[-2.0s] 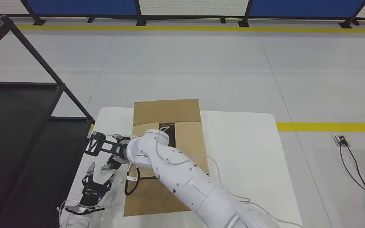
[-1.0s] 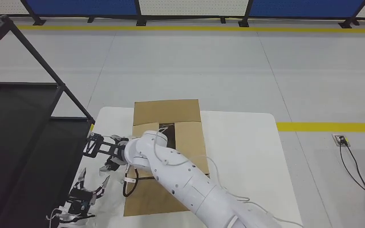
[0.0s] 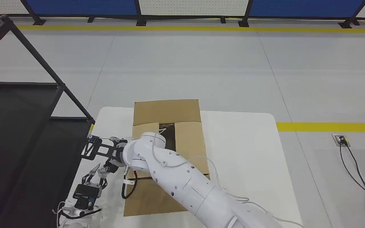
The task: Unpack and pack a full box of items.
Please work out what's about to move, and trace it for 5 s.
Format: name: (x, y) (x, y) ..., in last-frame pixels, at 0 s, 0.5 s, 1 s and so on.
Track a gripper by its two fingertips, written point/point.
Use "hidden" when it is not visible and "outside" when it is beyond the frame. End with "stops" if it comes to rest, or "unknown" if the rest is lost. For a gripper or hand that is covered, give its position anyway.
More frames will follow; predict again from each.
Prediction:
clear tape strip: (106, 176) (105, 170) (101, 163) (95, 158) (94, 158) (100, 158) (101, 160) (103, 163) stops
robot's left gripper: (97, 161)/(107, 164) (95, 161)/(96, 161) (85, 156)/(86, 156) (73, 156)/(103, 156) (69, 160)/(109, 159) (77, 159)/(115, 159) (78, 160)/(116, 160) (79, 163)/(117, 164) (75, 165)/(114, 166) stops
robot's right gripper: (100, 175)/(116, 139) (102, 171)/(120, 136) (105, 157)/(128, 127) (109, 160)/(131, 129) (112, 169)/(129, 135) (116, 170)/(127, 134) (118, 165)/(128, 135) (119, 167)/(130, 136) (121, 169)/(133, 138) (122, 168)/(132, 135) (122, 163)/(129, 131)

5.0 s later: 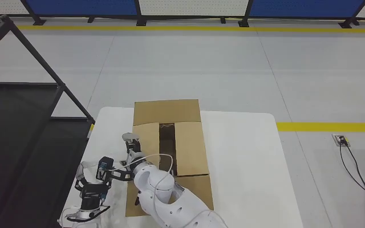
clear tape strip: (102, 165) (103, 159) (104, 157) (105, 155) (113, 153) (125, 143) (126, 130) (124, 127) (118, 120) (105, 116) (96, 117)
robot's left gripper: (75, 165)/(115, 168) (77, 163)/(116, 166) (79, 162)/(117, 166) (80, 163)/(117, 167) (81, 160)/(118, 165) (74, 162)/(112, 165) (72, 166)/(110, 170) (63, 172)/(103, 174) (67, 160)/(110, 164) (81, 150)/(123, 155) (86, 146)/(128, 155)
robot's right gripper: (122, 163)/(129, 131) (119, 164)/(129, 133) (121, 153)/(124, 143) (124, 149)/(124, 149) (128, 148)/(129, 148) (133, 134)/(133, 134) (132, 119)/(132, 119) (129, 115)/(129, 115) (123, 103)/(123, 103) (108, 98)/(108, 98) (93, 99)/(94, 99)

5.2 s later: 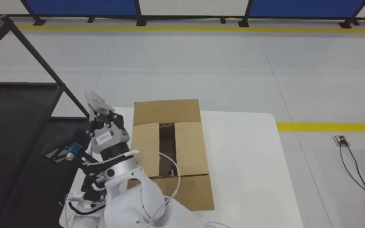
clear tape strip: (94, 118) (98, 115) (99, 115) (101, 115) (104, 114) (102, 123) (86, 142) (59, 141) (56, 138) (46, 138) (46, 136)
robot's left gripper: (86, 147)/(129, 156) (91, 148)/(132, 157) (102, 151)/(134, 155) (111, 150)/(124, 151) (101, 146)/(101, 146) (67, 139)/(68, 138) (44, 133)/(45, 132) (2, 133)/(2, 133) outside outside outside
robot's right gripper: (95, 99)/(95, 99) (98, 96)/(99, 95) (97, 93)/(98, 93) (104, 92)/(104, 92) (117, 91)/(118, 91) (124, 105)/(159, 89) (150, 105)/(190, 90) (156, 110)/(194, 98) (190, 97)/(220, 101) (190, 97)/(220, 102) (186, 102)/(210, 109)

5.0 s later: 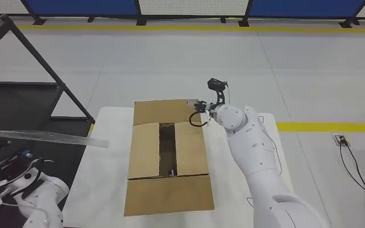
brown cardboard box: (168, 156) (168, 156) (168, 156) (168, 158) (168, 164) stops
clear tape strip: (46, 136) (44, 139) (40, 145) (43, 149) (48, 151) (54, 152) (57, 152) stops
robot's right gripper: (186, 102)/(210, 109) (186, 106)/(204, 113) (184, 106)/(201, 112) (187, 104)/(201, 105) (184, 114)/(198, 105) (178, 136)/(193, 121) (178, 136)/(194, 125) (172, 149)/(186, 140) (177, 151)/(190, 144) (172, 150)/(184, 143) (176, 144)/(189, 139)

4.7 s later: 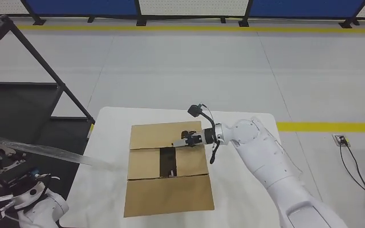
brown cardboard box: (168, 167) (168, 167) (168, 167) (168, 167) (168, 167) (168, 167) (168, 167) (167, 155) stops
clear tape strip: (58, 154) (59, 155) (60, 153) (61, 152) (66, 151) (71, 149) (68, 149) (60, 150) (54, 151) (49, 152) (48, 153)
robot's left gripper: outside outside outside outside/(0, 138) (10, 135)/(10, 135) (15, 132)/(16, 131) (9, 133)/(10, 133) outside/(0, 136) outside outside outside
robot's right gripper: (173, 144)/(183, 138) (175, 146)/(189, 140) (171, 158)/(178, 141) (178, 176)/(184, 152) (193, 200)/(194, 168) (228, 226)/(228, 198) outside/(210, 203) (212, 205)/(203, 175) (194, 161)/(199, 144) (193, 138)/(198, 141) (191, 141)/(197, 145)

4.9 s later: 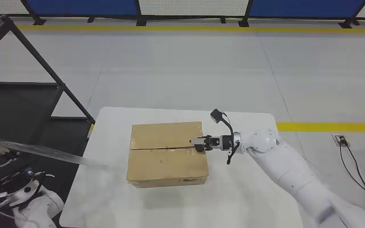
clear tape strip: (49, 153) (45, 154) (46, 156) (46, 159) (49, 158) (58, 144) (68, 133) (80, 131) (108, 131) (112, 132) (113, 132)
robot's left gripper: outside outside outside outside outside outside outside outside/(0, 111) (33, 113)/(34, 112) (40, 112)/(41, 112) (41, 111)/(42, 111)
robot's right gripper: (191, 141)/(197, 145) (189, 141)/(195, 145) (186, 138)/(189, 142) (183, 138)/(189, 145) (183, 138)/(188, 144) (178, 151)/(179, 151) (187, 143)/(180, 150) (187, 143)/(180, 150) (193, 146)/(177, 157) (186, 147)/(178, 153) (179, 151)/(178, 152)

